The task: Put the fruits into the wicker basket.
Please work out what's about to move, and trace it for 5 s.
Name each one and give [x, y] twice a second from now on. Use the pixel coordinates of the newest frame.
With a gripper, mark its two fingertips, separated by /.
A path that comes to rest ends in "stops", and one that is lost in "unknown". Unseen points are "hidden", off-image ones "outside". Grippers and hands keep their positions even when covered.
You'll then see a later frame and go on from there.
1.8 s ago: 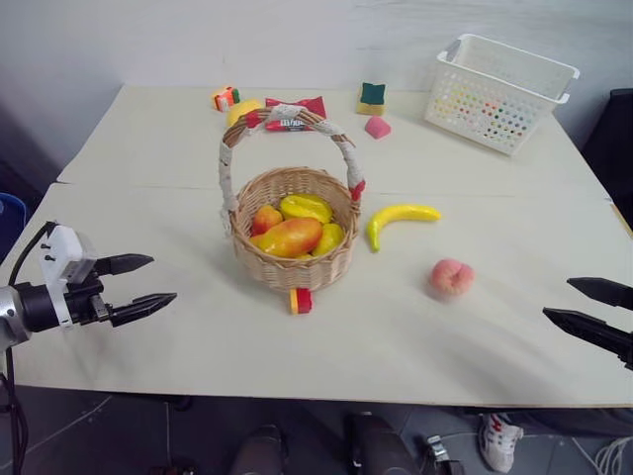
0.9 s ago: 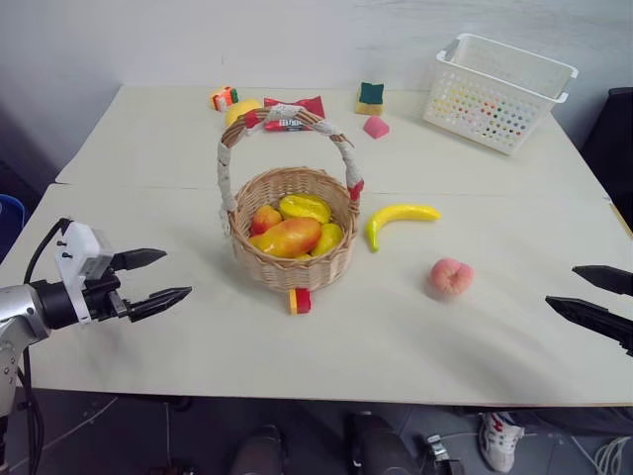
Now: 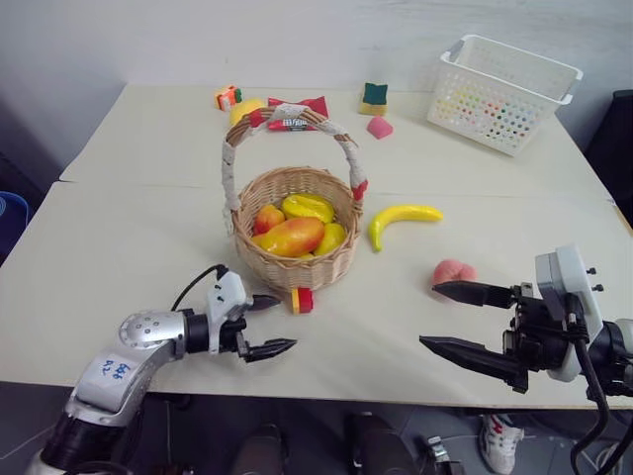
red and yellow toy block: [301, 301] [309, 292] [318, 287] [323, 290] [324, 292] [324, 292] [324, 292] [302, 296] [208, 286] [155, 278] [152, 280]
wicker basket: [297, 218] [300, 211] [303, 207] stops
left gripper: [282, 301]/[297, 341] [300, 287]/[317, 327] [311, 282]/[324, 309] [315, 292]/[322, 304] [315, 302]/[319, 311] [312, 288]/[324, 311] [323, 278]/[341, 308] [310, 285]/[323, 306] [217, 276]/[233, 286] [166, 246]/[189, 269] [228, 236]/[243, 282]
right gripper: [431, 288]/[418, 337] [432, 287]/[416, 334] [433, 284]/[414, 330] [430, 283]/[410, 329] [427, 281]/[407, 326] [426, 280]/[407, 324] [426, 281]/[407, 324] [424, 276]/[405, 320] [413, 267]/[397, 312] [436, 262]/[415, 300] [466, 263]/[437, 285]

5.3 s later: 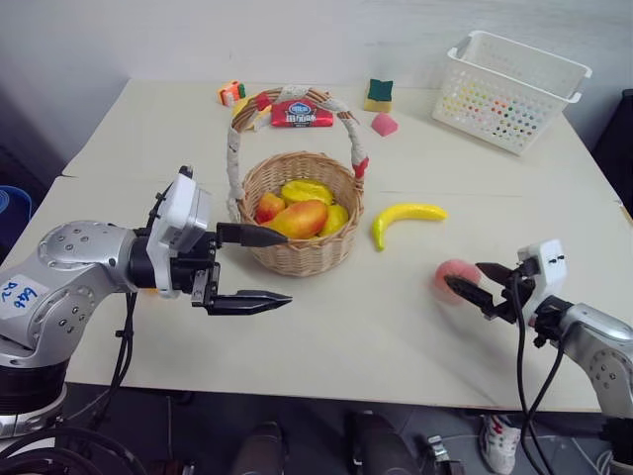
pink peach: [459, 281] [431, 281] [279, 192] [269, 187] [269, 182] [269, 182] [269, 182] [267, 180] [265, 177] stops
yellow banana: [405, 218] [399, 214] [399, 214] [399, 214] [399, 214] [388, 203] [402, 172] [350, 183] [301, 195] [291, 195] [295, 194]
wicker basket: [301, 204] [297, 204] [292, 202] [296, 201] [287, 199] stops
left gripper: [289, 239]/[293, 299] [278, 221]/[286, 276] [250, 203]/[266, 252] [256, 205]/[272, 256] [267, 197]/[283, 248] [267, 195]/[283, 247] [264, 192]/[281, 242] [254, 186]/[274, 234] [244, 180]/[267, 227] [243, 158]/[270, 206] [239, 154]/[268, 200]
right gripper: [476, 264]/[444, 277] [441, 266]/[415, 281] [292, 177]/[262, 198] [346, 179]/[318, 211] [376, 213]/[344, 229] [362, 220]/[351, 226] [395, 208]/[386, 213] [357, 204]/[344, 216] [316, 192]/[300, 212] [364, 140]/[339, 153] [341, 141]/[318, 148]

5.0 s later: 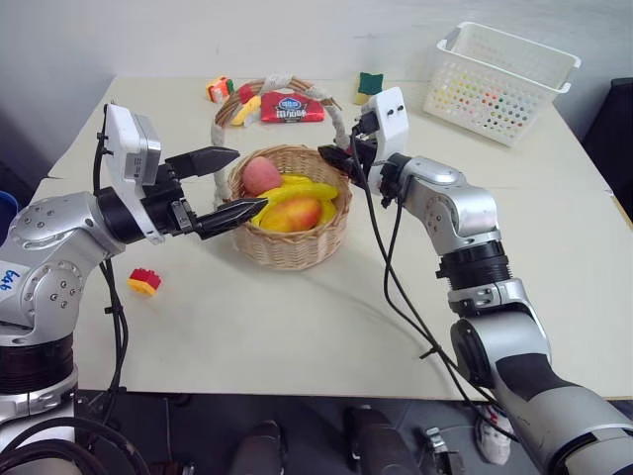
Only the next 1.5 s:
red and yellow toy block: [144, 282] [154, 277] [161, 274] [163, 273]
pink peach: [261, 176] [311, 137] [417, 166] [483, 200]
yellow banana: [295, 194] [337, 167] [434, 198] [494, 232]
wicker basket: [288, 198] [339, 160] [437, 192] [497, 229]
left gripper: [239, 154]/[268, 200] [258, 148]/[285, 194] [284, 158]/[305, 205] [298, 171]/[311, 219]
right gripper: [341, 141]/[318, 148] [401, 115]/[394, 121] [533, 180]/[505, 190] [631, 262]/[615, 282]

